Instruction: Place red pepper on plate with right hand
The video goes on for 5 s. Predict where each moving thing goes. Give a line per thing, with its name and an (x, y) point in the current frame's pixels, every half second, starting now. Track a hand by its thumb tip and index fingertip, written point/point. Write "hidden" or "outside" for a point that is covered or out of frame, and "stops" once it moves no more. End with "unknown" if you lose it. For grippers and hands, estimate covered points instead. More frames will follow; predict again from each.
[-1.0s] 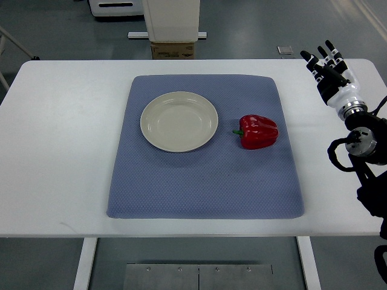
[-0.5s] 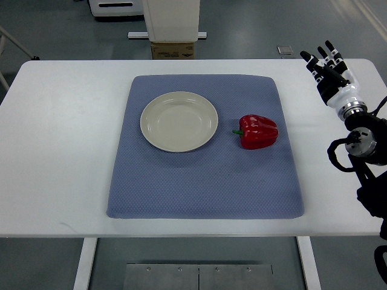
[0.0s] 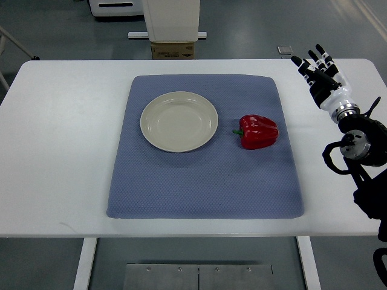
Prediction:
right robot hand: (293, 58)/(317, 45) (290, 60)/(315, 47) (288, 62)/(312, 48) (287, 60)/(311, 47) (283, 61)/(307, 46) (273, 77)/(290, 51) (257, 103)/(264, 61) (249, 125)/(244, 75) (247, 138)/(236, 89) (252, 149)/(238, 101) (254, 146)/(240, 113)

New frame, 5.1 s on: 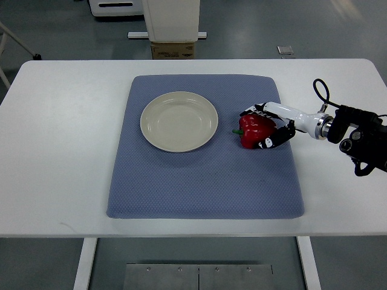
red bell pepper: (257, 131) (249, 119) (236, 101) (204, 100) (187, 105) (183, 110) (181, 116) (181, 122) (180, 126) stops
right robot hand: (254, 146)/(241, 115) (244, 133)/(233, 102) (230, 115)/(220, 83) (197, 114)/(188, 83) (181, 119)/(172, 88) (177, 124)/(168, 93) (175, 129)/(166, 98) (175, 135)/(166, 101) (181, 134)/(171, 84) (194, 108)/(194, 59) (219, 92)/(230, 54)

